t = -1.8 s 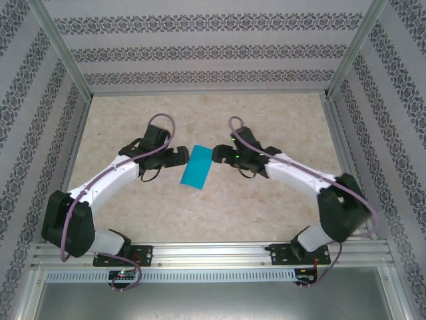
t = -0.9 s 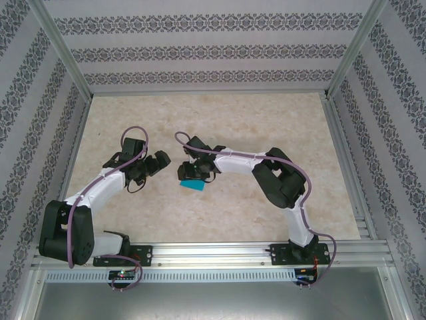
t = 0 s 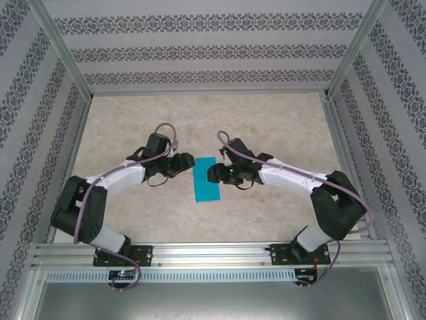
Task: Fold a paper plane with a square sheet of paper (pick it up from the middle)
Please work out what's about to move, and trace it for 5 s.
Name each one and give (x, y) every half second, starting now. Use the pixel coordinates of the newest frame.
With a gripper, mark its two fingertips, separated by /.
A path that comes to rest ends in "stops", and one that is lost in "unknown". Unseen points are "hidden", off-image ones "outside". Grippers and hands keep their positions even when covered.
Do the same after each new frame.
robot's left gripper: (184, 170)/(194, 164) (199, 174)/(206, 171) (197, 175)/(204, 171) (197, 175)/(204, 172) (197, 175)/(204, 172) (197, 175)/(204, 172) (196, 166)/(204, 163) (194, 170)/(202, 168) (194, 170)/(202, 168) (195, 169)/(201, 167) (193, 167)/(196, 167)
robot's right gripper: (209, 179)/(220, 180) (216, 181)/(227, 186) (212, 190)/(223, 194) (210, 194)/(220, 198) (207, 192)/(215, 197) (213, 195)/(214, 196) (214, 194)/(214, 194) (210, 189)/(210, 189) (202, 182)/(202, 182) (200, 184)/(200, 184) (200, 184)/(200, 184)

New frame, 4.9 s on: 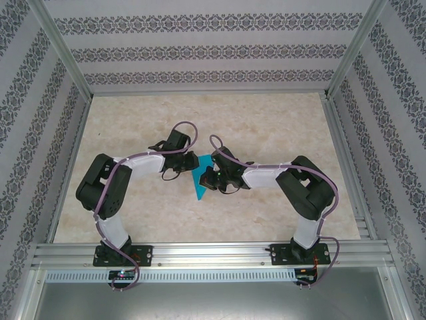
robot's left gripper: (193, 165)/(196, 164) (193, 170)/(196, 169) (193, 170)/(196, 169) (193, 170)/(196, 169) (194, 170)/(196, 169) (190, 167)/(194, 166) (183, 166)/(187, 165) (197, 176)/(197, 176) (197, 179)/(197, 179) stops

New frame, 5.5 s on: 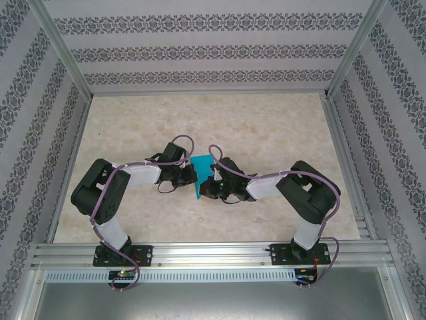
robot's left gripper: (195, 181)/(195, 181) (195, 181)/(195, 181) (195, 181)/(195, 181) (195, 181)/(195, 181) (195, 181)/(195, 181) (195, 180)/(195, 180) (190, 184)/(198, 181) (202, 190)/(205, 190) (199, 193)/(200, 192) stops
robot's right gripper: (199, 193)/(199, 193) (200, 196)/(200, 196) (197, 197)/(197, 197) (200, 184)/(201, 184) (208, 180)/(209, 181) stops

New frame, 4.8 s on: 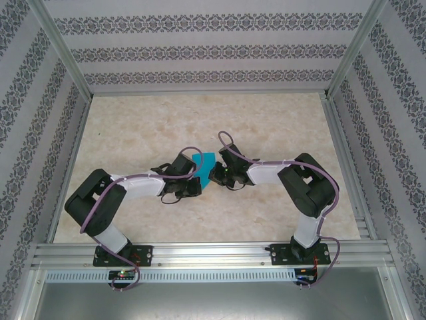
robot's left gripper: (199, 192)/(199, 192) (199, 192)/(199, 192) (199, 192)/(199, 192) (199, 192)/(199, 192) (199, 192)/(199, 192) (198, 193)/(198, 193) (195, 197)/(195, 197) (201, 186)/(201, 186) (199, 183)/(200, 183) (197, 186)/(198, 186) (197, 186)/(198, 186)
robot's right gripper: (210, 178)/(211, 179) (202, 179)/(202, 179) (202, 183)/(202, 183) (216, 170)/(216, 170) (204, 174)/(204, 174) (205, 178)/(205, 178) (206, 181)/(206, 181) (214, 169)/(221, 173) (217, 175)/(224, 179) (216, 181)/(222, 184) (213, 180)/(217, 183)

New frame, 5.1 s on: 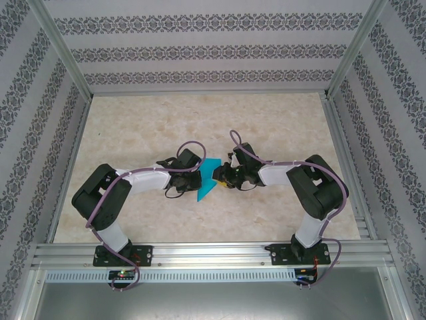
teal folded paper: (208, 175) (209, 174) (212, 172) (218, 165) (219, 166) (220, 167) (220, 167) (221, 168) (223, 169) (226, 170) (227, 171)
robot's left gripper: (197, 186)/(198, 186) (197, 186)/(197, 186) (189, 176)/(202, 175) (187, 165)/(204, 167) (195, 169)/(208, 177) (208, 171)/(214, 178) (208, 174)/(212, 178) (210, 177)/(212, 180) (213, 177)/(214, 179) (217, 180)/(218, 180) (220, 180)/(221, 180)
robot's right gripper: (212, 179)/(216, 182) (209, 176)/(211, 178) (214, 174)/(214, 174) (214, 164)/(214, 164) (218, 168)/(218, 169) (220, 167)/(220, 167) (219, 165)/(221, 168) (219, 166)/(220, 169) (218, 164)/(222, 170) (229, 157)/(236, 164) (228, 168)/(233, 172)

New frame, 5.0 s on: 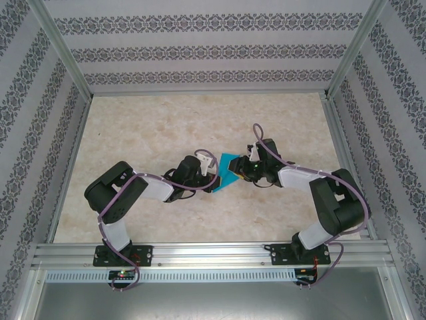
robot's left gripper: (220, 180)/(221, 180) (218, 181)/(219, 181) (219, 180)/(219, 180) (220, 179)/(223, 179) (213, 174)/(219, 173) (215, 171)/(218, 171) (220, 174)/(221, 174) (222, 176)/(222, 176) (220, 178)/(220, 178) stops

